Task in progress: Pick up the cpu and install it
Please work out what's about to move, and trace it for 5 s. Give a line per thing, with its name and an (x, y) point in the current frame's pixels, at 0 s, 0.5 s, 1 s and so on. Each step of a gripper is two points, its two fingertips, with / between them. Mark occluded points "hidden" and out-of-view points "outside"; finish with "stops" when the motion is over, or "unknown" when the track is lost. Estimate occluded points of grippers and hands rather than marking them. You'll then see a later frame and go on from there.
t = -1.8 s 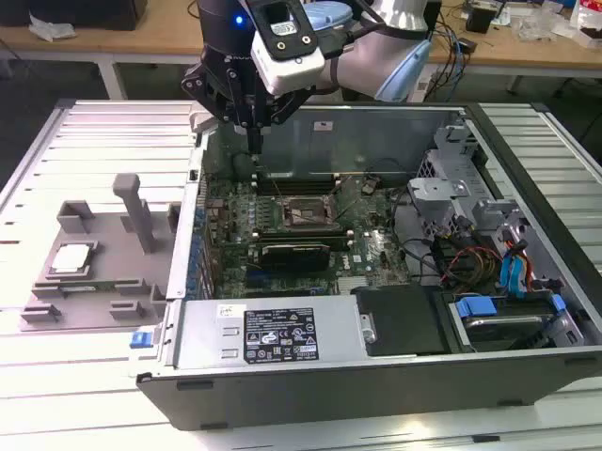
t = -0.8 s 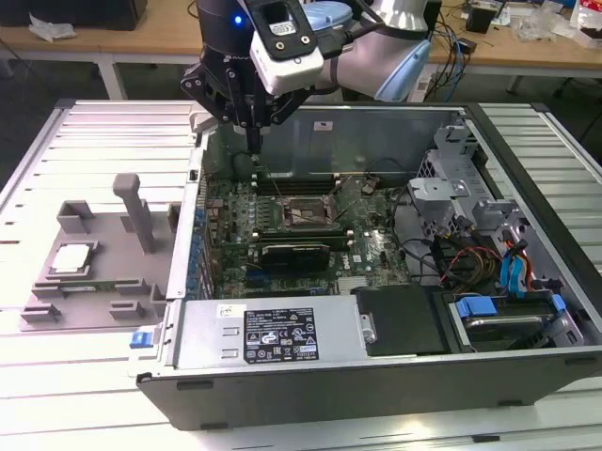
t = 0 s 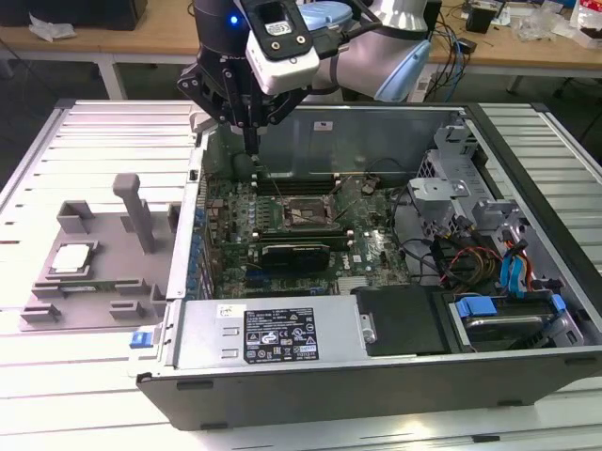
gripper: (254, 155)/(253, 155) (251, 155)/(250, 155) (249, 155)/(249, 155) (247, 155)/(247, 155) (244, 155)/(244, 155) (240, 155)/(240, 155) (235, 155)/(234, 155) (229, 155)/(229, 155) (223, 155)/(223, 155) (217, 155)/(216, 155) (210, 156)/(209, 156)

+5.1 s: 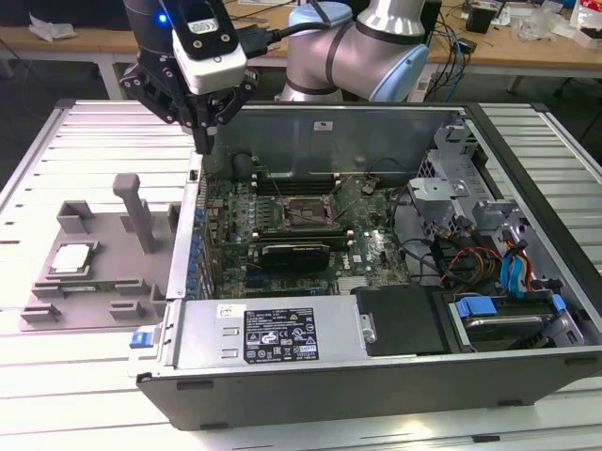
gripper: (209, 156)/(208, 156) (202, 156)/(202, 156) (193, 156)/(193, 156) (182, 156)/(182, 156) (173, 156)/(173, 156) (166, 156)/(166, 156) (156, 157)/(156, 157) (147, 157)/(147, 157) (141, 157)/(140, 157) (132, 157)/(132, 157) (119, 158)/(119, 158)

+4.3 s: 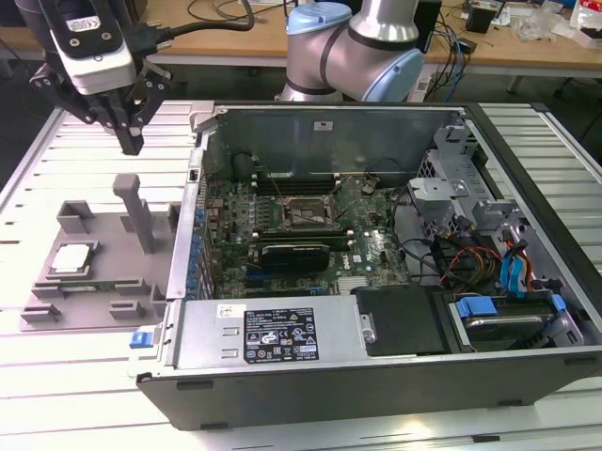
gripper: (137, 157)/(137, 157) (124, 158)/(123, 158) (112, 159)/(111, 159) (102, 159)/(102, 159) (86, 160)/(85, 160) (74, 161)/(74, 161) (61, 163)/(61, 163) (60, 170)/(60, 170) (65, 182)/(65, 182) (65, 187)/(64, 187) (63, 192)/(62, 192)

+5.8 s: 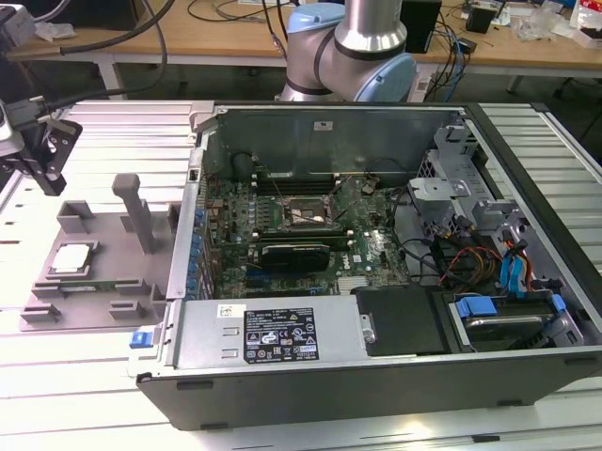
gripper: (63, 197)/(62, 197) (63, 197)/(62, 197) (63, 197)/(63, 197) (59, 198)/(59, 198) (57, 200)/(56, 200) (55, 201)/(54, 201) (53, 202)/(53, 202) (52, 203)/(51, 203) (51, 203)/(50, 203) (50, 204)/(49, 204) (53, 211)/(52, 211)

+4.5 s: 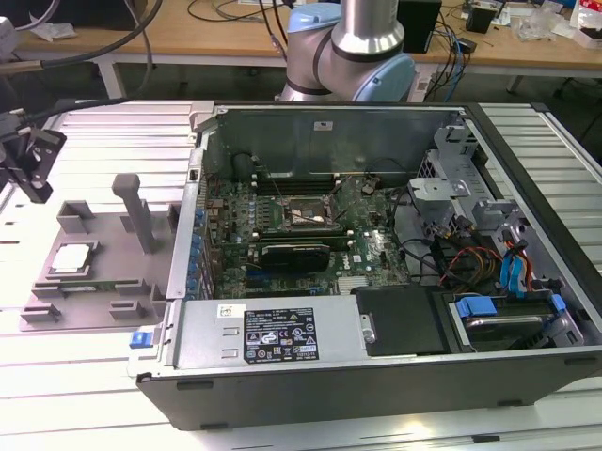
gripper: (50, 204)/(49, 204) (53, 211)/(52, 211) (54, 214)/(54, 214) (55, 216)/(54, 216) (57, 221)/(57, 221) (55, 226)/(55, 226) (58, 235)/(57, 235) (61, 240)/(60, 240) (64, 245)/(64, 245) (66, 247)/(65, 247) (73, 247)/(58, 247)

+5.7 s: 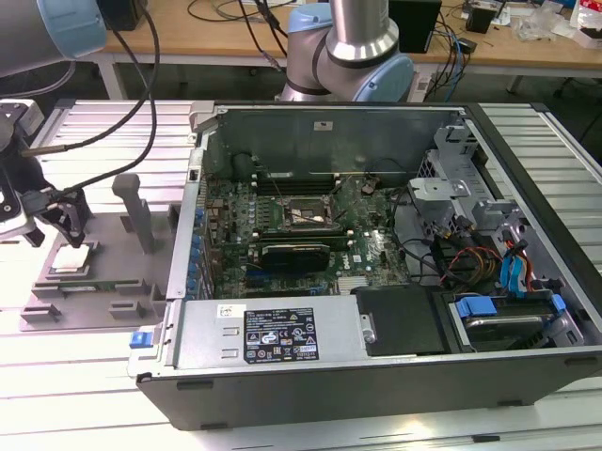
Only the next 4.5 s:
gripper: (83, 247)/(47, 246) (87, 250)/(51, 250) (90, 254)/(55, 254) (91, 256)/(56, 257) (93, 257)/(57, 259) (97, 257)/(53, 260) (100, 259)/(56, 263) stops

